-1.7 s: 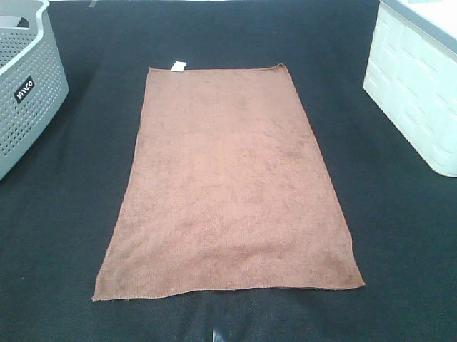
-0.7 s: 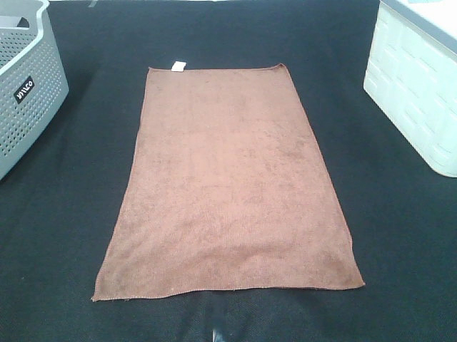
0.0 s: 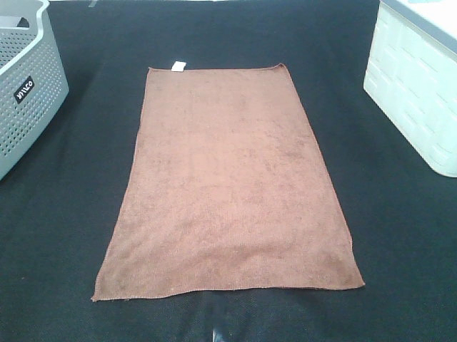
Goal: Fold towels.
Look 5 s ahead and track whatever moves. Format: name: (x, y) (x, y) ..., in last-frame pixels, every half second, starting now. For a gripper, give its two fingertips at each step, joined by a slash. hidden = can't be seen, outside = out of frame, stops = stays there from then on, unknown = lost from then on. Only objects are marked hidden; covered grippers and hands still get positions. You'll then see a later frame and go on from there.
left gripper: outside outside outside outside outside outside outside (74, 213)/(36, 238) (118, 228)/(89, 255) (127, 236)/(111, 254) (136, 244)/(134, 252)
right gripper: outside outside outside outside outside outside outside (391, 215)/(441, 230) (349, 235)/(397, 248) (337, 241)/(362, 251) (325, 247)/(327, 255)

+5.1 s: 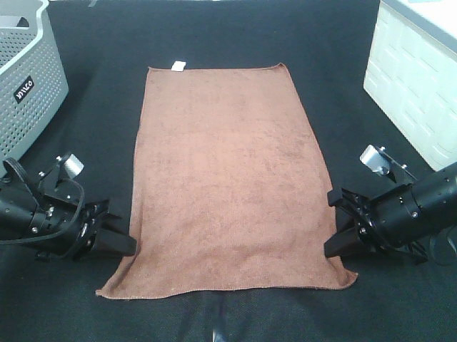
brown towel: (226, 185) (226, 189) (218, 224) (220, 221) (222, 172) (223, 147) (221, 132) (220, 135) stops
left gripper: (136, 244)/(134, 252) (120, 251)/(117, 260) (84, 287)/(79, 298) (81, 275)/(76, 285) (107, 191)/(102, 198) (129, 110)/(125, 115) (144, 85)/(141, 90) (160, 88)/(138, 96) (170, 91)/(131, 102) (161, 101)/(115, 115) (155, 132)/(107, 147)
right gripper: (325, 247)/(327, 255) (336, 241)/(339, 250) (359, 303)/(363, 314) (357, 269)/(360, 279) (335, 162)/(339, 169) (312, 93)/(315, 98) (298, 83)/(301, 88) (292, 86)/(310, 95) (290, 87)/(321, 100) (299, 89)/(332, 103) (303, 118)/(338, 132)

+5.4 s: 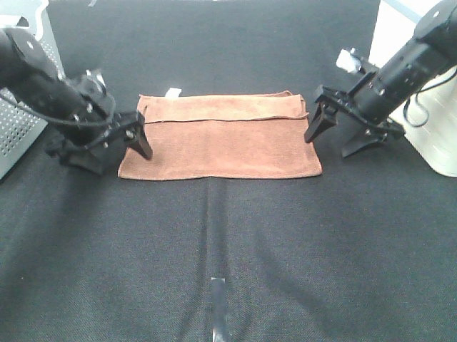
brown towel: (220, 137) (221, 137) (223, 146) (218, 163) (216, 146) (212, 139) (211, 140) (211, 140) (211, 140) (201, 136) (193, 128)
left gripper: (151, 157)/(101, 172) (150, 162)/(123, 172) (136, 182)/(132, 187) (118, 197)/(113, 202) (118, 154)/(114, 158) (130, 129)/(126, 132) (141, 131)/(117, 137) (145, 135)/(114, 141) (138, 140)/(133, 143) (135, 120)/(130, 124) (154, 81)/(149, 86)
right gripper: (306, 140)/(343, 155) (299, 158)/(320, 166) (307, 167)/(312, 171) (315, 172)/(320, 175) (309, 133)/(313, 137) (297, 119)/(301, 123) (288, 120)/(304, 129) (285, 115)/(312, 129) (286, 115)/(315, 128) (287, 107)/(318, 120) (293, 80)/(324, 94)

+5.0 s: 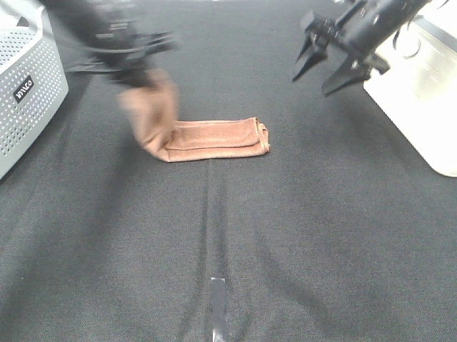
brown towel: (193, 128) (216, 130) (221, 136) stops
left gripper: (154, 81)/(149, 86) (224, 95)/(213, 103) (254, 85)/(216, 106) (177, 27)/(134, 52) (156, 39)/(117, 61) (155, 47)/(115, 67) outside outside outside outside outside
right gripper: (293, 80)/(324, 94) (294, 77)/(325, 92) (291, 76)/(323, 91) (229, 86)/(258, 107) (214, 115)/(242, 134) (260, 114)/(291, 128) (301, 67)/(342, 75) (329, 36)/(376, 40) outside outside outside

